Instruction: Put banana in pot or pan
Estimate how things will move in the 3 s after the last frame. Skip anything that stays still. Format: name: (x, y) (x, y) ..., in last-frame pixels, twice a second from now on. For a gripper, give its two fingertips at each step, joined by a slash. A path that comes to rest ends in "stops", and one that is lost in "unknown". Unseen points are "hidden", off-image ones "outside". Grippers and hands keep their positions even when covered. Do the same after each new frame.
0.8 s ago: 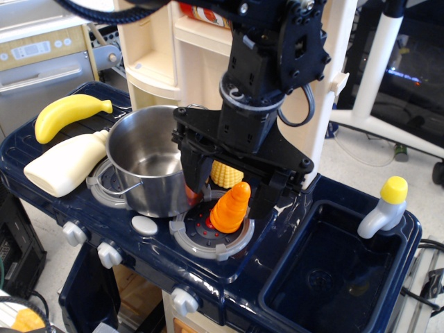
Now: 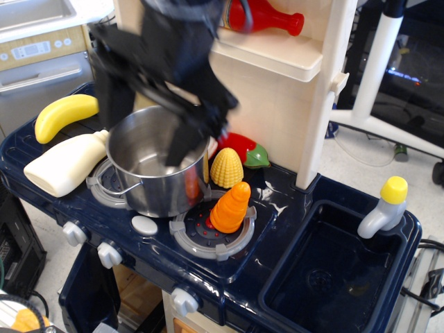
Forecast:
black robot gripper: (111, 125)/(171, 165) (76, 106)/(123, 142) (40, 88)/(75, 118) (35, 82)/(63, 109) (47, 90)/(73, 113) (56, 105)/(77, 123) (58, 115)/(71, 128)

